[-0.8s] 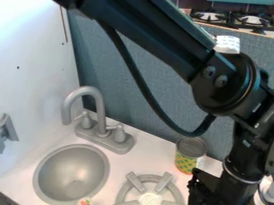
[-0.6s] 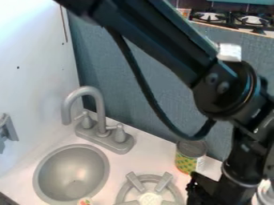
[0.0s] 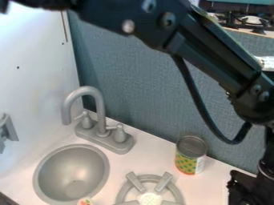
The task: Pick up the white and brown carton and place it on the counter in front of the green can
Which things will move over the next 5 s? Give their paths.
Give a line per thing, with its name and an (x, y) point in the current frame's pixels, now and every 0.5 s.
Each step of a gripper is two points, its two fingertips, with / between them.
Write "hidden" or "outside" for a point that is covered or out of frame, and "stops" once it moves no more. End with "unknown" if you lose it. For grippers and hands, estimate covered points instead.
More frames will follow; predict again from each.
white and brown carton: hidden hidden hidden hidden hidden hidden hidden hidden (222, 169) (214, 182) (209, 188)
black robot gripper: outside outside outside outside outside outside outside outside (206, 162)/(237, 173) (201, 175)/(230, 186) (196, 181)/(224, 193)

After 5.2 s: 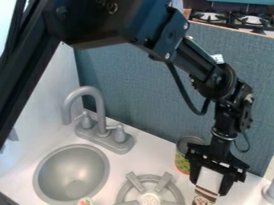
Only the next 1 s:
black robot gripper: (194, 183)/(222, 195) (194, 184)/(224, 195) (189, 178)/(223, 189)

